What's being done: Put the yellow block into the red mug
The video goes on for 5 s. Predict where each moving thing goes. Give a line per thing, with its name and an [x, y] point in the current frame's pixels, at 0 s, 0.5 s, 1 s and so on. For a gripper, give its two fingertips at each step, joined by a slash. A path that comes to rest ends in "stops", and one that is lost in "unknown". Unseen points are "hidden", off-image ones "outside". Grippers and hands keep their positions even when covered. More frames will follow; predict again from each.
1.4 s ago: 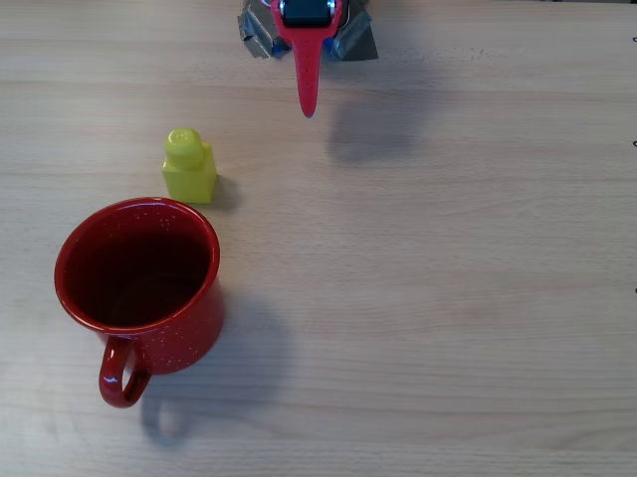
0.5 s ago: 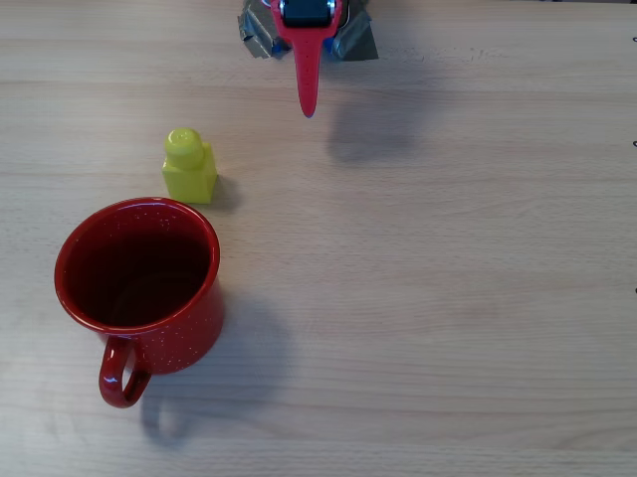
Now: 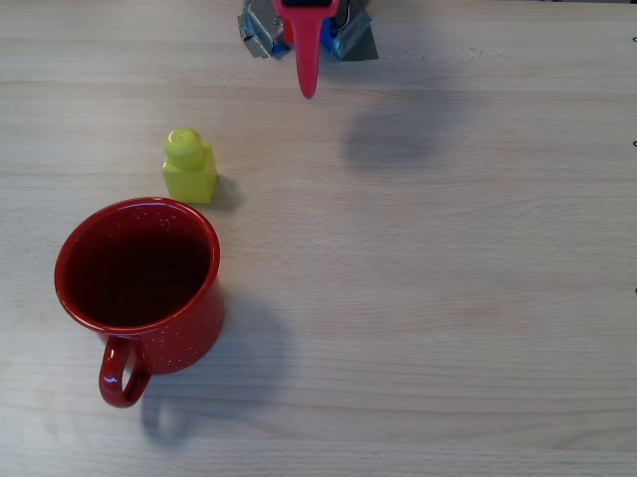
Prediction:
yellow block: [189, 167] [189, 167] [189, 167] [189, 167] [189, 167] [189, 167] [189, 167] [191, 157] [184, 122] [167, 108] [147, 120]
red and blue gripper: [309, 95]/[309, 97] [261, 81]/[265, 82] [214, 67]/[221, 67] [167, 91]/[193, 63] [145, 145]/[186, 83] [161, 173]/[196, 112] [175, 197]/[204, 136] [189, 184]/[207, 139] [189, 149]/[203, 111] [171, 137]/[191, 99] [149, 149]/[177, 111]

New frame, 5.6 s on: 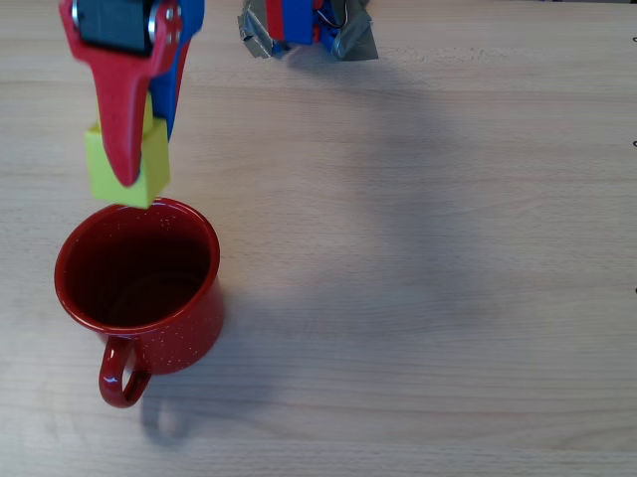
yellow block: [127, 152] [136, 207] [144, 259] [157, 287] stops
red and blue gripper: [127, 183]/[162, 140] [134, 237]/[166, 188] [125, 268]/[164, 212] [123, 265]/[162, 222] [150, 233]/[160, 226] [162, 198]/[171, 195] [222, 102]/[229, 105] [278, 53]/[282, 59] [295, 74]/[297, 78] [308, 95]/[309, 97] [305, 108]/[306, 108]

